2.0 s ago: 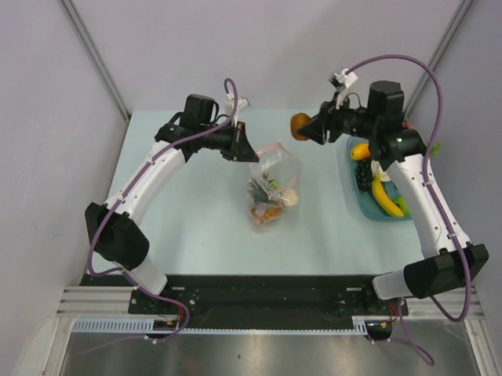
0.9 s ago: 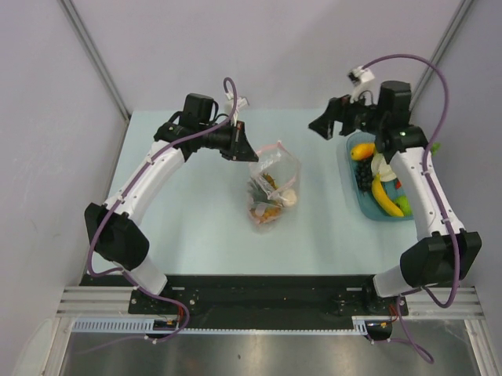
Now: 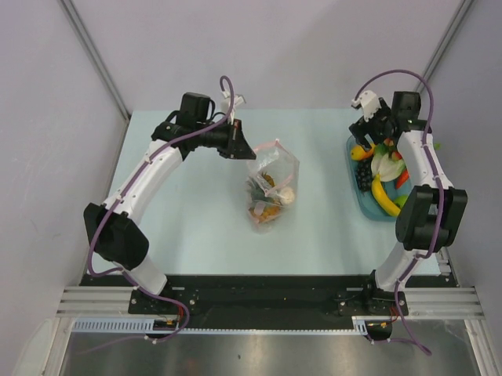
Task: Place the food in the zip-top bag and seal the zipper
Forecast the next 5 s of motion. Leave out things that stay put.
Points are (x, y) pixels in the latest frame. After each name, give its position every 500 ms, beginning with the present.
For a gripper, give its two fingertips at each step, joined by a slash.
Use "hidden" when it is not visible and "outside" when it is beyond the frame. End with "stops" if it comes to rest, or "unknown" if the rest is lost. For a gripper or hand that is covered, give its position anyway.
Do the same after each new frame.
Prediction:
yellow-orange mango: (363, 151) (363, 152) (362, 154) hidden hidden (353, 146) (351, 133) (297, 124) (267, 141) (271, 177) (271, 180)
round green fruit: (406, 205) hidden hidden hidden hidden (409, 195) (409, 196) hidden (409, 196) stops
white and green celery stalk: (285, 195) (284, 194) (282, 193) (282, 193) (282, 193) (282, 193) (281, 193) (281, 194) (279, 196) (277, 200) (275, 202)
red berry cluster: (401, 139) (401, 139) (397, 136) (392, 134) (391, 134) (387, 135) stops
orange carrot: (414, 165) (414, 165) (413, 161) (409, 157) stops
robot's right gripper: (358, 142)/(375, 125) (356, 160)/(364, 139) (356, 162)/(361, 141) (354, 161)/(360, 139) (354, 158)/(357, 144) (352, 155)/(357, 141) (349, 143)/(358, 130) (307, 118)/(318, 105) (262, 149)/(269, 135) (260, 163)/(273, 141) (374, 140)/(395, 138)

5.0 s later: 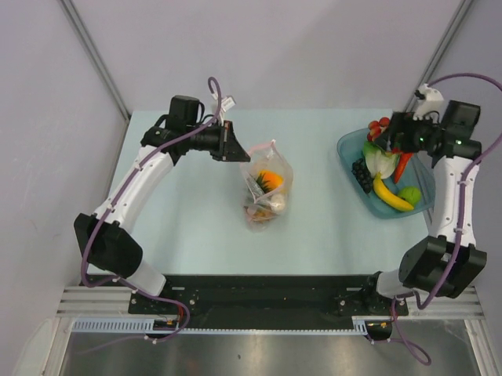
round green fruit: (409, 196) (409, 196) (409, 196) (410, 196) (411, 196) (409, 177) (312, 132) (269, 153) (262, 174) (262, 177) (263, 181)
robot's left gripper: (250, 159)/(250, 159) (250, 159)/(250, 159) (251, 160)/(251, 160) (251, 159)/(251, 159) (251, 158)/(251, 158) (251, 158)/(251, 158) (251, 159)/(251, 159) (250, 159)/(250, 159) (249, 157)/(249, 157) (254, 158)/(254, 158) (266, 165)/(267, 165)
robot's right gripper: (374, 140)/(396, 139) (397, 181)/(416, 175) (396, 185)/(421, 180) (400, 193)/(422, 189) (403, 193)/(418, 191) (405, 172)/(421, 170) (304, 121)/(316, 113) (259, 151)/(267, 138) (268, 167)/(284, 144) (288, 160)/(288, 160) (264, 171)/(264, 171)

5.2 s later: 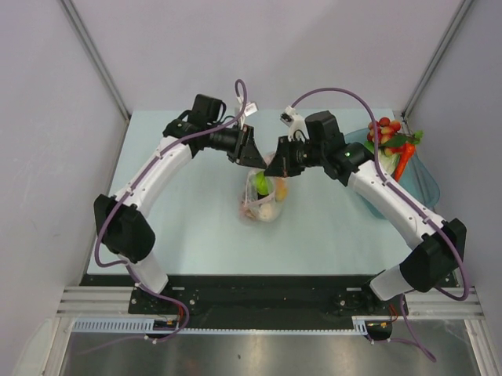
clear zip-top bag: (264, 190) (264, 183) (260, 182) (251, 192) (252, 203) (253, 213) (253, 212) (254, 210) (255, 208) (254, 212) (253, 214)
brown kiwi: hidden hidden hidden (258, 201) hidden hidden hidden hidden hidden (260, 222) (260, 224)
yellow-orange mango: (279, 188) (277, 180) (275, 181) (271, 193) (272, 209) (272, 225) (275, 224) (276, 220) (278, 214) stops
round green fruit: (263, 183) (260, 181) (261, 180) (249, 190) (248, 199) (248, 206) (248, 205) (249, 205) (251, 204) (254, 208) (254, 211)
toy pineapple: (253, 205) (255, 204) (253, 203) (247, 203) (250, 212) (252, 221) stops
white and green celery stalk: (267, 211) (267, 201) (263, 201) (249, 213) (243, 220) (238, 224) (239, 224) (240, 223) (244, 224) (243, 228) (242, 230)
robot's left gripper: (264, 165)/(268, 167) (264, 170)/(270, 176) (263, 171)/(263, 171) (243, 187)/(243, 187) (240, 194)/(240, 194) (240, 195)/(240, 195) (242, 195)/(242, 195) (242, 196)/(242, 196) (243, 193)/(241, 198) (261, 165)/(260, 188) (283, 176)/(282, 188)
robot's right gripper: (266, 172)/(266, 172) (266, 155)/(266, 155) (264, 153)/(264, 153) (295, 154)/(310, 132) (281, 184)/(285, 162) (275, 202)/(274, 183) (278, 202)/(279, 186) (278, 188)/(278, 188) (284, 185)/(284, 185) (283, 186)/(283, 186) (280, 188)/(280, 188)

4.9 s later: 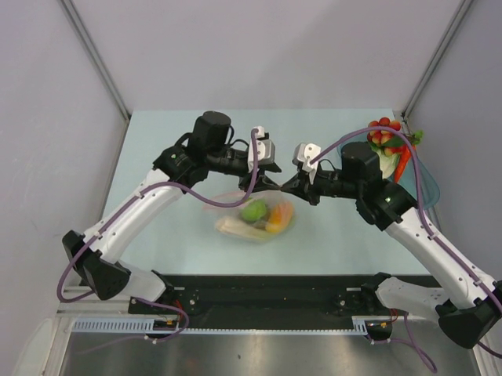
clear zip-top bag: (253, 214) (254, 214) (259, 207) (269, 201) (265, 200) (269, 189) (270, 196) (269, 197) (268, 175) (253, 160) (265, 205)
brown kiwi: (260, 223) (260, 225) (263, 218) (269, 211) (269, 212) hidden hidden hidden hidden hidden (274, 165)
yellow-orange mango: (279, 217) (280, 217) (281, 214) (286, 209) (286, 209) (286, 205) (287, 207) (290, 204) (288, 187) (272, 162) (280, 184)
round green fruit: (254, 211) (255, 212) (258, 203) (264, 194) (264, 193) (265, 181) (269, 187) (269, 184) (268, 165) (257, 156) (266, 221)
toy pineapple: (256, 220) (256, 221) (260, 216) (264, 208) (262, 206) (268, 200) (270, 205) (267, 206) (269, 195) hidden (254, 184)
white and green celery stalk: (242, 230) (242, 230) (247, 223) (256, 219) (256, 217) (257, 207) (257, 209) (260, 209) (261, 188) (249, 171) (249, 216)
robot's left gripper: (282, 173)/(281, 188) (280, 187)/(280, 187) (263, 187)/(263, 187) (236, 188)/(236, 188) (221, 185)/(222, 185) (230, 161)/(230, 161) (236, 168)/(236, 168) (227, 173)/(227, 174) (204, 135)/(218, 159) (195, 130)/(213, 146) (200, 154)/(217, 163)
robot's right gripper: (280, 188)/(280, 188) (281, 188)/(281, 188) (292, 178)/(292, 178) (312, 164)/(312, 164) (321, 155)/(321, 155) (305, 165)/(323, 139) (272, 181)/(278, 152) (278, 168)/(278, 168) (282, 133)/(282, 133) (263, 152)/(263, 152) (276, 247)/(271, 226)

